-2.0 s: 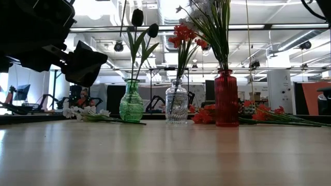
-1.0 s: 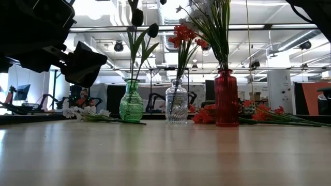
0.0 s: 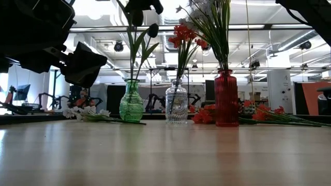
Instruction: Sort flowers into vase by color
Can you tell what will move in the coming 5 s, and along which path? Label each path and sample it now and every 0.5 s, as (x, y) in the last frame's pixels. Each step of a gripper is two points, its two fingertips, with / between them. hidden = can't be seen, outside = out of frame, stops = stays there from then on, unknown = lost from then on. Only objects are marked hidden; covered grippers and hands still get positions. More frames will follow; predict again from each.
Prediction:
black tulip: (129, 28) (130, 36) (129, 39) (128, 41) (126, 52) (123, 57) stops
robot's left gripper: (101, 59)/(66, 38) (101, 59)/(66, 38) (101, 59)/(66, 37) (101, 59)/(66, 38) (101, 60)/(66, 38) (100, 61)/(66, 40) (100, 61)/(66, 40) (102, 62)/(68, 41) (105, 59)/(73, 38) (108, 58)/(78, 37) (113, 50)/(83, 26)
robot's right gripper: (126, 9)/(127, 9) (125, 16)/(126, 16) (124, 18)/(125, 18) (124, 18)/(125, 18) (125, 19)/(126, 19) (123, 18)/(128, 21) (124, 8)/(129, 13) outside outside outside outside

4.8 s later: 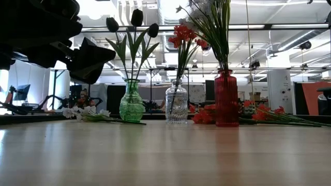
robot's left gripper: (111, 53)/(81, 31) (113, 48)/(84, 24) (113, 48)/(84, 24) (113, 49)/(84, 24) (114, 49)/(85, 25) (127, 4)/outside (119, 30)/(115, 15) (113, 43)/(109, 32) (113, 43)/(109, 32) (112, 43)/(108, 32) (112, 46)/(108, 36)
robot's right gripper: outside outside outside (282, 27)/(283, 31) (289, 55)/(292, 55) (289, 80)/(293, 77) (280, 83)/(282, 80) (277, 95)/(276, 91) (279, 109)/(276, 104) (280, 119)/(279, 113) (277, 113)/(278, 111)

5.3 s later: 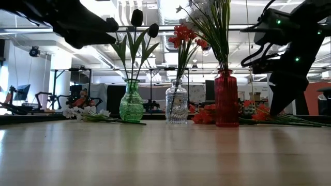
red flower sprig: (242, 119) (242, 119) (242, 119) (242, 119) (243, 119) (249, 119) (250, 119) (250, 119) (249, 116) (245, 98) (242, 64)
robot's right gripper: (271, 115)/(273, 113) (271, 123)/(273, 119) (272, 125)/(275, 121) (273, 125)/(275, 123) (275, 124)/(275, 124) (284, 126)/(284, 126) (279, 125)/(284, 124) (279, 128)/(283, 128) (278, 126)/(278, 126) (269, 100)/(269, 100) (261, 74)/(261, 74)

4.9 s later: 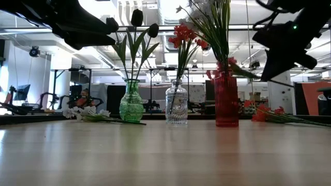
red flower sprig: (241, 73) (243, 41) (236, 9) (240, 2) hidden hidden hidden hidden hidden hidden hidden
robot's left gripper: (114, 41)/(111, 32) (114, 41)/(111, 31) (113, 47)/(109, 36) (113, 74)/(108, 66) (123, 57)/(120, 49) (135, 43)/(139, 41) (120, 26)/(121, 22) outside outside outside outside
robot's right gripper: (263, 80)/(263, 80) (253, 53)/(253, 53) (238, 14)/(238, 14) outside outside outside outside outside outside outside outside

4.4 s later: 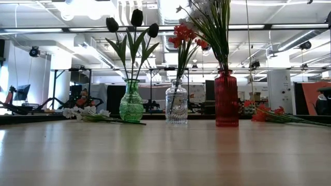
red flower sprig: hidden hidden hidden hidden (116, 2) (116, 3) (116, 2) (123, 2) (159, 6) (164, 8) (160, 9)
robot's left gripper: outside outside outside outside outside outside outside outside (119, 2)/outside outside outside

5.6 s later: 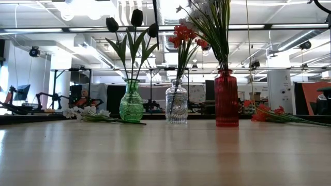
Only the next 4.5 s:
red flower sprig: (155, 11) (155, 13) (156, 13) (157, 13) (158, 13) (159, 15) (160, 19) stops
robot's right gripper: outside (154, 3)/(155, 3) (157, 13)/(157, 13) (159, 20)/(160, 20) (161, 23)/(161, 23) (163, 28)/(163, 28) (164, 32)/(164, 31) (163, 29)/(164, 28) (164, 29)/(164, 28) (165, 33)/(165, 33)

